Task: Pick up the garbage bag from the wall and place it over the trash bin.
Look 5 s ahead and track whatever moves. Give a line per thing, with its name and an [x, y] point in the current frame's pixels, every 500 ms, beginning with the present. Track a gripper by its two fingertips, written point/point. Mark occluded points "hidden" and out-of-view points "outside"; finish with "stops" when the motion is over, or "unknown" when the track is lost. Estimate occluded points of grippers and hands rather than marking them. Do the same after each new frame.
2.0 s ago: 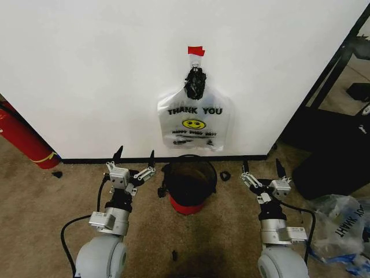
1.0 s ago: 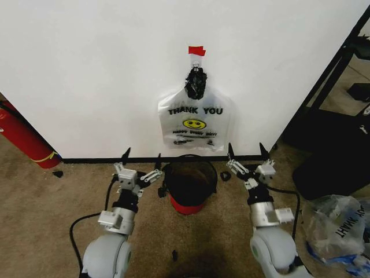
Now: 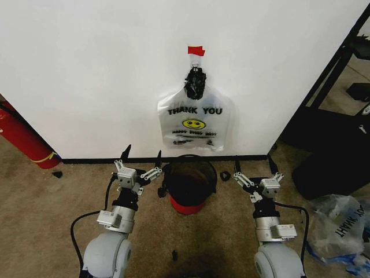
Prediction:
robot's left gripper: [131, 146]/[159, 151] [128, 146]/[156, 150] [128, 149]/[156, 153] [130, 150]/[157, 154] [132, 158]/[158, 162] [130, 158]/[156, 162] [129, 157]/[154, 161] [130, 157]/[155, 161] [129, 158]/[154, 162] stops
robot's right gripper: [266, 157]/[238, 158] [263, 156]/[234, 158] [263, 157]/[234, 160] [248, 150]/[223, 152] [213, 117]/[192, 120] [196, 97]/[175, 99] [198, 96]/[182, 98] [197, 96]/[179, 98] [197, 96]/[183, 98] [199, 94]/[185, 96] [195, 93]/[193, 94]

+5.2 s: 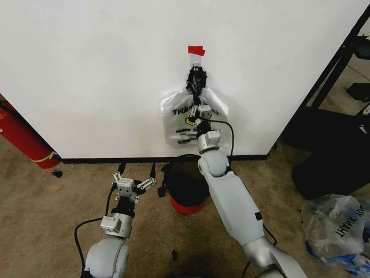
clear plastic bag with blue handles: [195, 117] [198, 119] [195, 118] [195, 118] [195, 118] [195, 118] [195, 118] [199, 121] [203, 127] [203, 130] [204, 132]
robot's left gripper: [128, 159]/[153, 163] [129, 161]/[154, 165] [128, 163]/[155, 168] [128, 163]/[154, 167] [130, 162]/[155, 166] [129, 161]/[155, 166] [129, 162]/[154, 167] [129, 164]/[155, 169] [132, 165]/[158, 170] [130, 162]/[156, 167] [129, 161]/[156, 166]
robot's right gripper: [194, 94]/[194, 94] [198, 108]/[198, 108] [199, 116]/[199, 116] [198, 104]/[190, 105] [205, 101]/[185, 103] [199, 97]/[188, 98] [196, 101]/[195, 101] [203, 121]/[203, 121] [207, 148]/[207, 148] [211, 176]/[210, 177] [215, 196]/[215, 196]

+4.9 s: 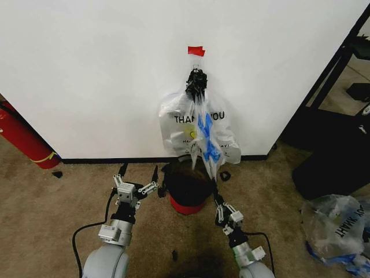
clear plastic bag with blue handles: [204, 131] [206, 136] [195, 127] [194, 127] [193, 127] [192, 128] [194, 128] [197, 128] stops
robot's left gripper: [129, 161]/[156, 166] [130, 161]/[156, 166] [128, 161]/[154, 166] [127, 162]/[152, 167] [127, 161]/[153, 166] [125, 162]/[151, 166] [126, 162]/[152, 166] [128, 160]/[154, 165] [140, 148]/[165, 157] [178, 140]/[199, 153] [187, 131]/[201, 144]
robot's right gripper: [214, 192]/[214, 192] [216, 191]/[216, 191] [228, 172]/[217, 178] [220, 144]/[200, 156] [209, 140]/[198, 148] [200, 141]/[194, 146] [206, 144]/[206, 144] [230, 139]/[230, 139] [227, 148]/[227, 148] stops

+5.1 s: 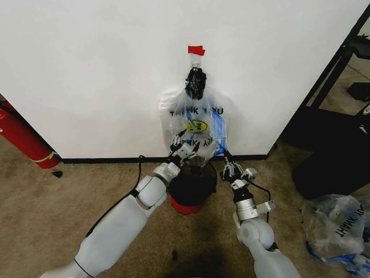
clear plastic bag with blue handles: [198, 129] [199, 130] [200, 132] [202, 135] [202, 141] [199, 147] [197, 155] [200, 150] [204, 139] [201, 157] [198, 166]
robot's left gripper: [186, 131]/[199, 142] [183, 133]/[187, 136] [189, 135]/[189, 135] [179, 140]/[179, 140] [171, 151]/[171, 151] [163, 155]/[163, 155] [162, 161]/[162, 161] [160, 153]/[161, 153] [155, 140]/[155, 140] [161, 152]/[161, 152] [167, 164]/[167, 164]
robot's right gripper: [225, 150]/[225, 150] [226, 150]/[226, 150] [230, 151]/[230, 151] [238, 160]/[238, 160] [242, 173]/[241, 173] [240, 183]/[240, 183] [240, 191]/[240, 191] [247, 177]/[247, 177] [265, 149]/[265, 149] [249, 156]/[249, 156] [244, 167]/[244, 168]

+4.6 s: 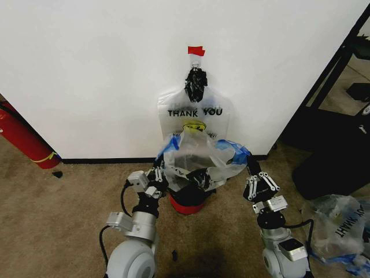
clear plastic bag with blue handles: [201, 161] [198, 167] [195, 173] [191, 179] [189, 183] [194, 183] [193, 186] stops
robot's left gripper: [163, 155]/[163, 155] [165, 169]/[165, 169] [159, 178]/[159, 178] [155, 189]/[155, 189] [155, 193]/[155, 193] [158, 193]/[158, 193] [157, 195]/[157, 195] [145, 207]/[158, 210] [140, 198]/[164, 205] [154, 157]/[173, 165] [154, 143]/[170, 152]
robot's right gripper: [248, 157]/[248, 157] [240, 175]/[239, 175] [232, 187]/[232, 187] [235, 189]/[235, 189] [233, 201]/[233, 201] [247, 191]/[246, 191] [247, 184]/[247, 184] [259, 182]/[247, 189] [270, 181]/[252, 198] [292, 154]/[263, 160] [299, 148]/[265, 156]

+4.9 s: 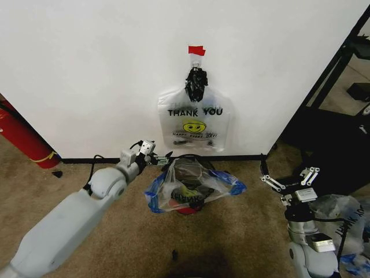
clear plastic bag with blue handles: [191, 186] [191, 187] [191, 187] [195, 187] [200, 183] [199, 180] [196, 189] [194, 197] [196, 184] [198, 170] [198, 170]
black and red trash bin: [189, 184] [189, 184] [189, 184] [190, 184] [191, 182] [188, 180] [185, 188] [183, 196] [184, 187] [185, 178] [185, 178]
robot's left gripper: [154, 142]/[171, 152] [167, 143]/[180, 155] [180, 150]/[191, 163] [189, 156]/[195, 163] [181, 160]/[182, 161] [163, 182]/[163, 182] [162, 192]/[162, 192] [161, 194]/[163, 194] [155, 184]/[168, 184] [150, 169]/[173, 170] [175, 153]/[195, 157]
robot's right gripper: [298, 148]/[264, 156] [301, 156]/[266, 163] [303, 158]/[268, 165] [305, 162]/[270, 169] [297, 159]/[263, 167] [290, 160]/[258, 168] [287, 163]/[257, 168] [285, 162]/[256, 165] [271, 159]/[245, 164] [270, 160]/[244, 164] [268, 163]/[243, 169]

